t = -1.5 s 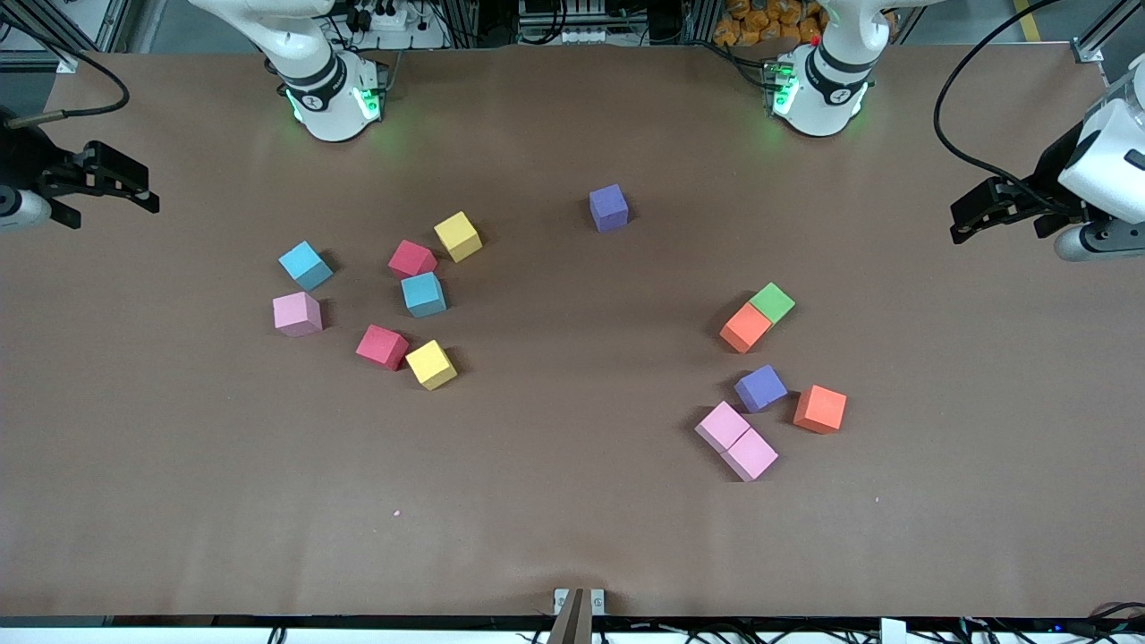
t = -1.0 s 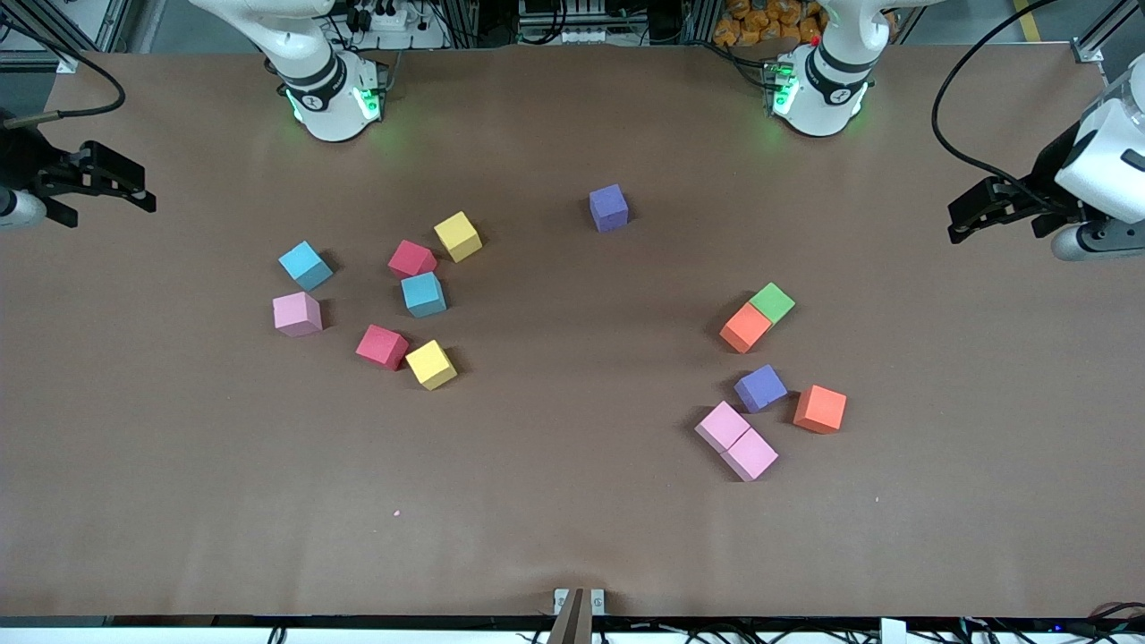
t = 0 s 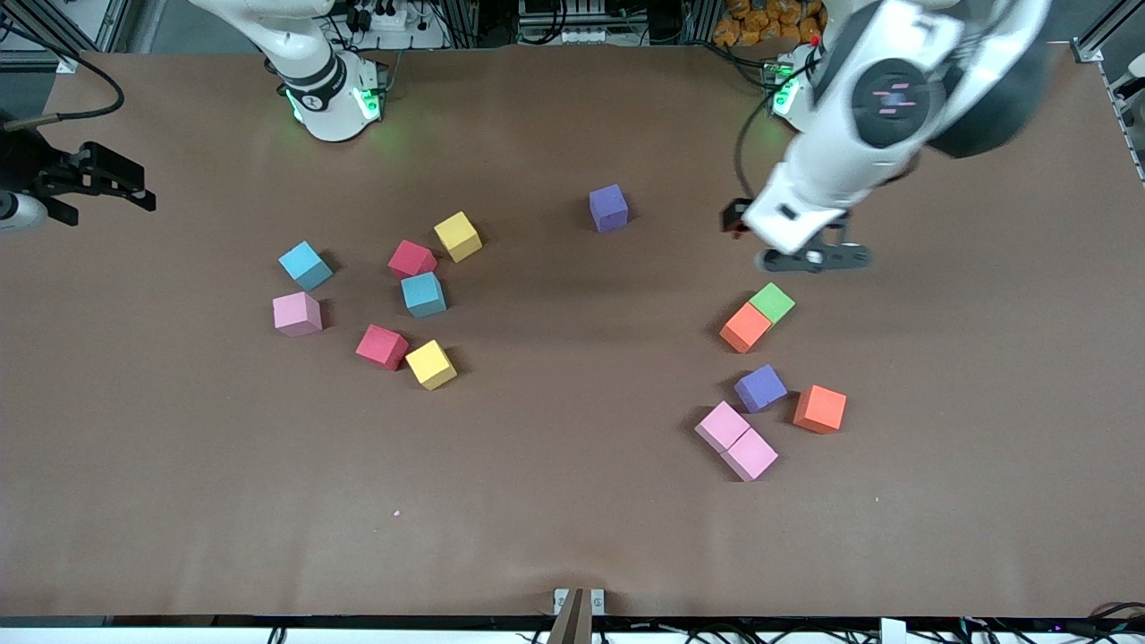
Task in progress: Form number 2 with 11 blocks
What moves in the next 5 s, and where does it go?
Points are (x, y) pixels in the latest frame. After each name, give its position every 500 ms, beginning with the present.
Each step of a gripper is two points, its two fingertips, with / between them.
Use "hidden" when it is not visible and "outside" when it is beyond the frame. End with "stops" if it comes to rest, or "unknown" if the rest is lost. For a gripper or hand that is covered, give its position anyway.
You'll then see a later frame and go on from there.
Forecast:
purple block: (608, 207) (608, 207) (608, 207) (608, 207) hidden hidden (608, 207) (603, 207) (594, 206) (585, 206) (582, 204)
robot's left gripper: (734, 235)/(795, 231) (664, 213)/(719, 206) (624, 204)/(673, 195) (592, 195)/(638, 188) (583, 204)/(626, 194) (585, 207)/(627, 196) (585, 209)/(623, 198) (589, 211)/(613, 205) (573, 202)/(598, 201) (568, 197)/(593, 197) (558, 199)/(601, 196)
robot's right gripper: (83, 219)/(154, 205) (136, 263)/(200, 247) (218, 310)/(274, 299) (276, 328)/(324, 326) (328, 342)/(374, 348) (345, 354)/(386, 370) (355, 349)/(395, 365) (354, 345)/(394, 360) (354, 342)/(395, 358) (355, 342)/(395, 357) (367, 346)/(392, 355)

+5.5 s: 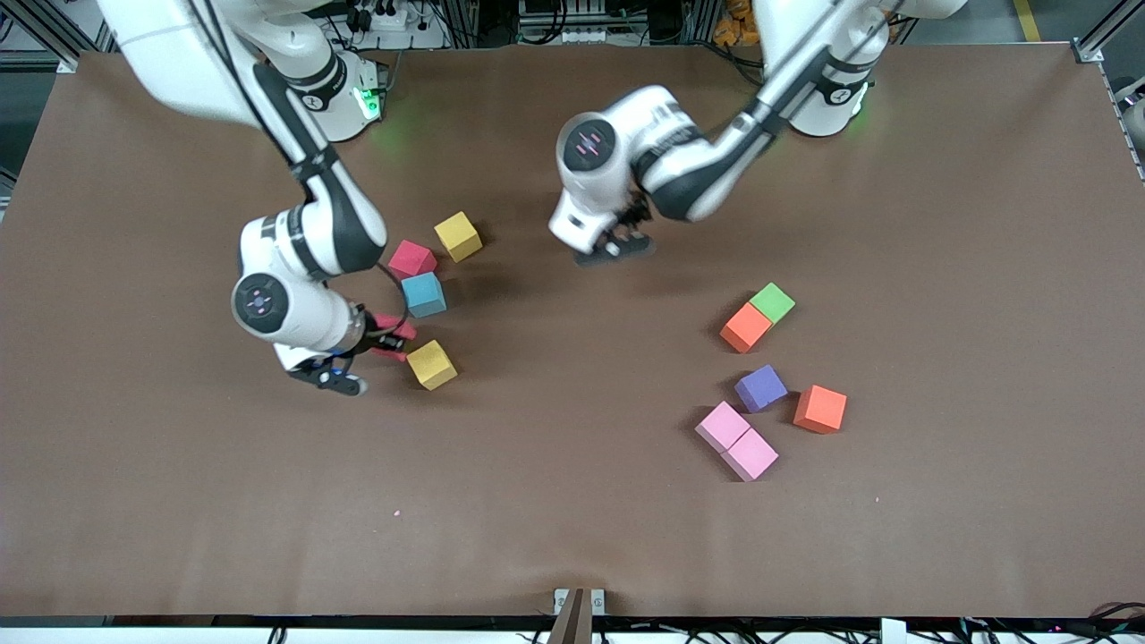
red block: (390, 338) (447, 292) (504, 246) (542, 213) stops
robot's left gripper: (586, 238)/(632, 227) (656, 317)/(701, 293) (711, 382)/(755, 355) (731, 418)/(774, 391) (719, 433)/(761, 407) (708, 440)/(749, 414) (717, 446)/(757, 420) (738, 425)/(780, 400) (753, 398)/(796, 375) stops
robot's right gripper: (377, 336)/(405, 344) (453, 293)/(483, 294) (511, 243)/(540, 232) (531, 217)/(548, 195) (536, 213)/(540, 187) (538, 210)/(538, 186) (547, 209)/(546, 186) (549, 214)/(548, 191) (549, 225)/(548, 188) (518, 231)/(526, 188) (410, 320)/(440, 277)

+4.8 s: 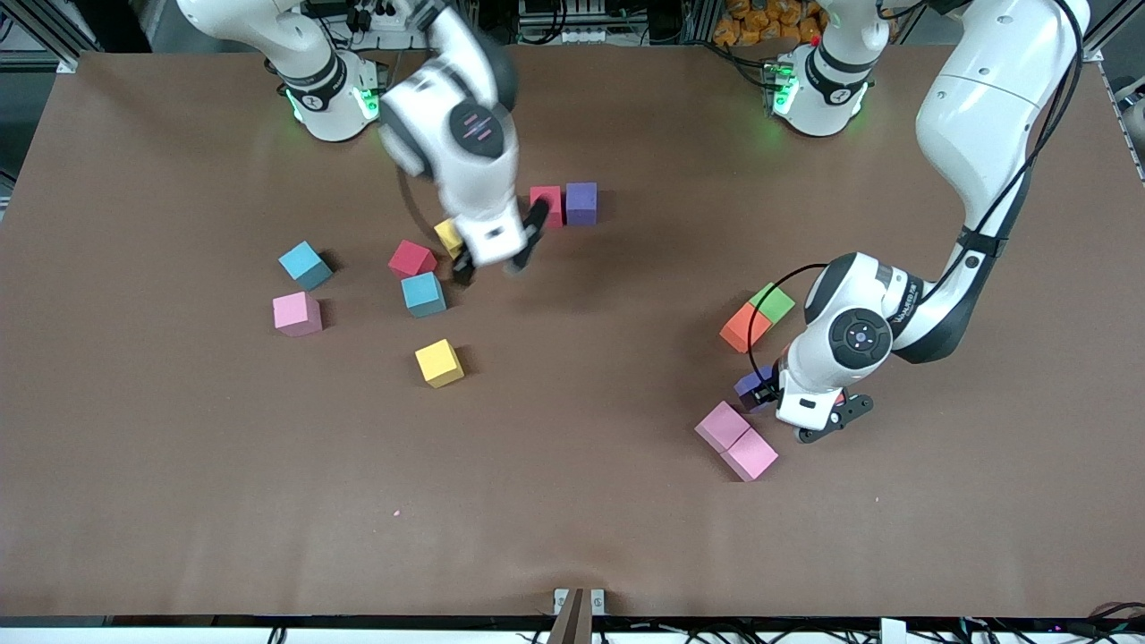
purple block: (760, 388) (757, 387) (714, 368) (672, 348) (645, 300) (624, 245) (622, 231) (620, 216) (617, 202) stops
robot's left gripper: (753, 401)/(795, 378) (745, 400)/(786, 378) (744, 395)/(769, 382) (675, 370)/(696, 353) (616, 303)/(629, 281) (625, 253)/(630, 228) (636, 234)/(637, 210) (625, 223)/(625, 199) (616, 213)/(616, 190) stops
robot's right gripper: (468, 278)/(487, 234) (363, 355)/(400, 314) (336, 374)/(375, 337) stops

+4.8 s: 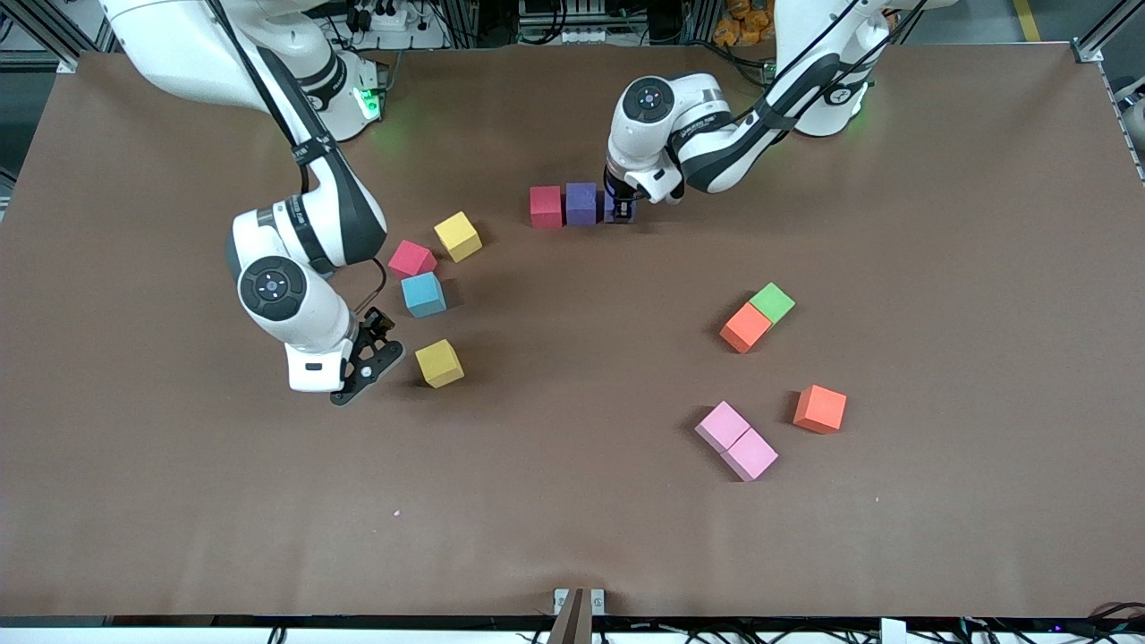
robot's left gripper: (617, 215)/(617, 192) (617, 217)/(617, 193) (611, 219)/(611, 196) (607, 216)/(608, 193) (604, 217)/(605, 194) (603, 219)/(604, 194) (608, 230)/(610, 189) (608, 239)/(609, 197) (641, 272)/(643, 227) (688, 339)/(702, 292) (701, 396)/(726, 353)
robot's right gripper: (340, 376)/(380, 341) (333, 382)/(375, 347) (333, 385)/(375, 351) (334, 386)/(377, 352) (338, 385)/(381, 353) (338, 385)/(381, 353) (341, 385)/(384, 353) (344, 385)/(388, 353) (365, 382)/(409, 354) (409, 378)/(450, 350) (420, 386)/(458, 357)

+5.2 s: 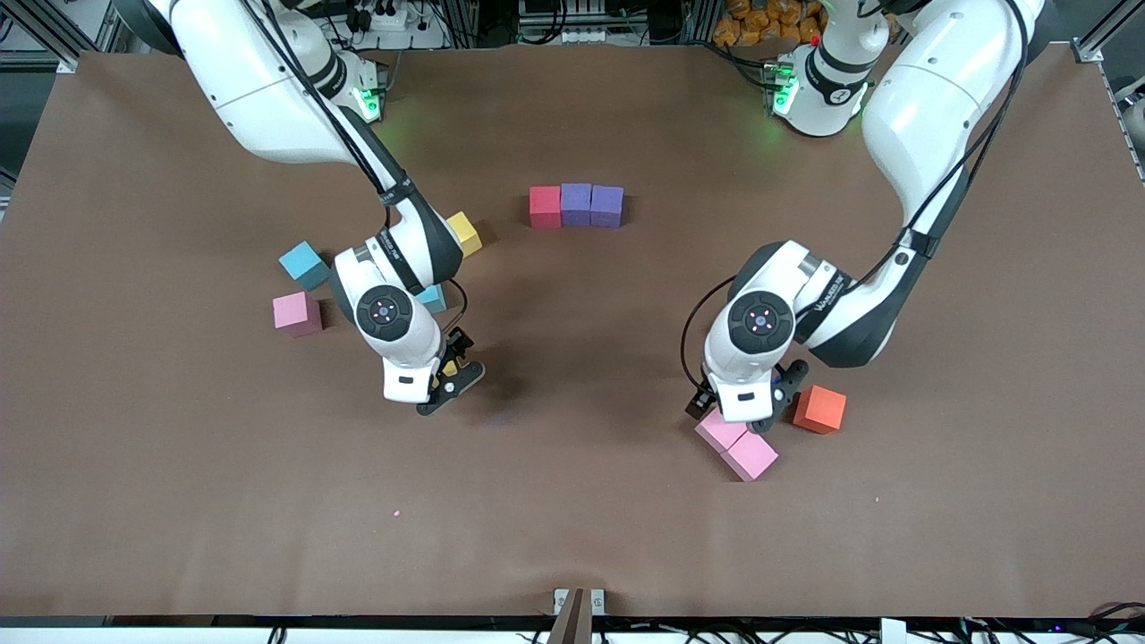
yellow block: (440, 363) (464, 354) (492, 341) (566, 293) (590, 264) (607, 243) hidden hidden hidden hidden hidden
pink block: (723, 426) (723, 426) (723, 426) (723, 426) (723, 426) (723, 426) (722, 425) (722, 406) (721, 377) (704, 347) (695, 327)
robot's left gripper: (700, 405)/(728, 364) (715, 427)/(747, 389) (711, 442)/(742, 404) (712, 446)/(742, 408) (706, 443)/(736, 407) (712, 438)/(731, 416) (709, 434)/(731, 415) (706, 413)/(730, 397) (710, 385)/(737, 372) (690, 354)/(718, 343) (681, 331)/(709, 320)
robot's right gripper: (421, 385)/(459, 356) (432, 376)/(456, 357) (482, 352)/(507, 337) (552, 304)/(577, 294) (581, 267)/(607, 260) (589, 247)/(614, 244) (590, 243)/(615, 240) (595, 241)/(620, 238) (594, 241)/(619, 238) (592, 240)/(617, 237) (584, 240)/(619, 237)

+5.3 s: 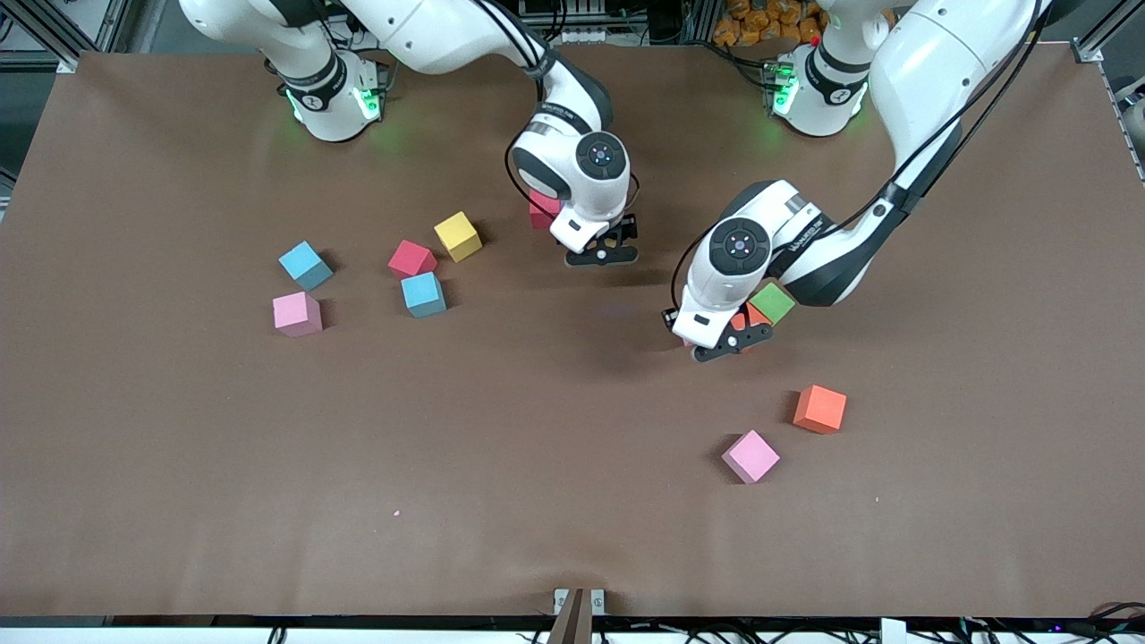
pink block: (692, 322) (690, 319) (639, 291) (608, 286) (594, 274) (594, 272) (596, 272) (597, 272) stops
robot's left gripper: (681, 326)/(710, 316) (679, 324)/(708, 313) (627, 299)/(656, 291) (591, 284)/(619, 281) (578, 271)/(605, 269) (578, 270)/(605, 268) (580, 270)/(606, 268) (581, 270)/(607, 269) (586, 270)/(612, 268) stops
robot's right gripper: (574, 245)/(617, 242) (547, 276)/(595, 276) (498, 317)/(548, 318) (429, 358)/(481, 356) (405, 369)/(458, 365) (405, 367)/(457, 363) (404, 366)/(457, 362) (404, 366)/(457, 362) (404, 366)/(457, 362) (402, 366)/(455, 363) (388, 365)/(438, 361)

